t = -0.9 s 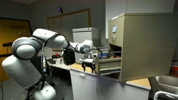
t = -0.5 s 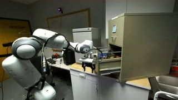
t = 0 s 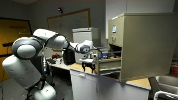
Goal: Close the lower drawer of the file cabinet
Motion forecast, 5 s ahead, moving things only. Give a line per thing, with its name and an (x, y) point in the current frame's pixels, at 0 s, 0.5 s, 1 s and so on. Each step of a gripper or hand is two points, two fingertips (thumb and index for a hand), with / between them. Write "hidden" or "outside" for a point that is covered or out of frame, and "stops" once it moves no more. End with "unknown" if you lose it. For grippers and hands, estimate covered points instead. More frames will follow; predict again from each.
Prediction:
olive metal file drawer: (110, 61) (110, 61) (110, 61) (112, 61) (115, 60) (117, 60) (118, 60) (119, 60) (119, 60) (120, 60) (121, 60)
white VR controller: hidden hidden hidden hidden (6, 95) (19, 94) (27, 93) hidden hidden hidden hidden
human hand: outside outside outside outside (6, 97)/(11, 98) (18, 97)/(24, 97) (26, 96)/(30, 98) outside outside outside outside
gripper: (92, 73)/(85, 71) (91, 72)/(84, 71) (93, 67)/(86, 67) (96, 64)/(89, 65) (103, 61)/(96, 61) (106, 57)/(99, 57) (106, 55)/(100, 53) (108, 55)/(102, 52) (108, 56)/(102, 53) (109, 56)/(104, 54) (114, 55)/(108, 54)

